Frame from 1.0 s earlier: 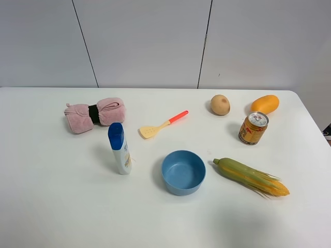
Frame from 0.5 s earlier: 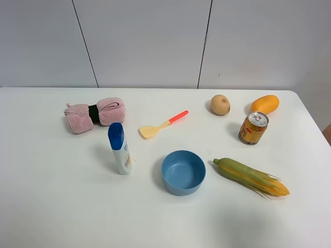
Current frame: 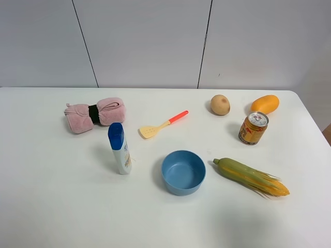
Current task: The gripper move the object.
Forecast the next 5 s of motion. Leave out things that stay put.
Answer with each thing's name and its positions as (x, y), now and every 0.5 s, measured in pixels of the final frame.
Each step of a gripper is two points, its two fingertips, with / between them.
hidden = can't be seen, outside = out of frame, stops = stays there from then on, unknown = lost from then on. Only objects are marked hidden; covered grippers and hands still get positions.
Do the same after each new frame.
rolled pink towel with black band: (95, 115) (95, 115) (95, 115) (95, 115) (95, 115) (95, 115) (95, 115) (95, 115) (96, 116) (102, 111) (132, 87)
black robot gripper: outside outside (47, 111)/(47, 105) (59, 104)/(59, 99) (58, 101)/(64, 95) (99, 119)/(104, 113) (98, 121)/(102, 115) (95, 118)/(99, 111) (97, 122)/(98, 113) (104, 120)/(103, 109) (134, 97)/(132, 86)

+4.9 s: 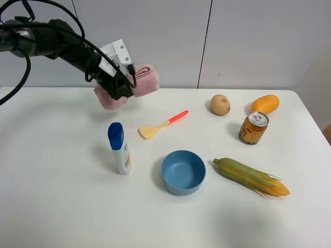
rolled pink towel with black band: (127, 87) (162, 88) (164, 95) (167, 100) (170, 103) stops
black robot gripper: (128, 97)/(126, 86) (162, 98)/(161, 85) (167, 103)/(164, 93) (159, 82)/(160, 75) (153, 67)/(157, 62) outside outside outside outside outside outside

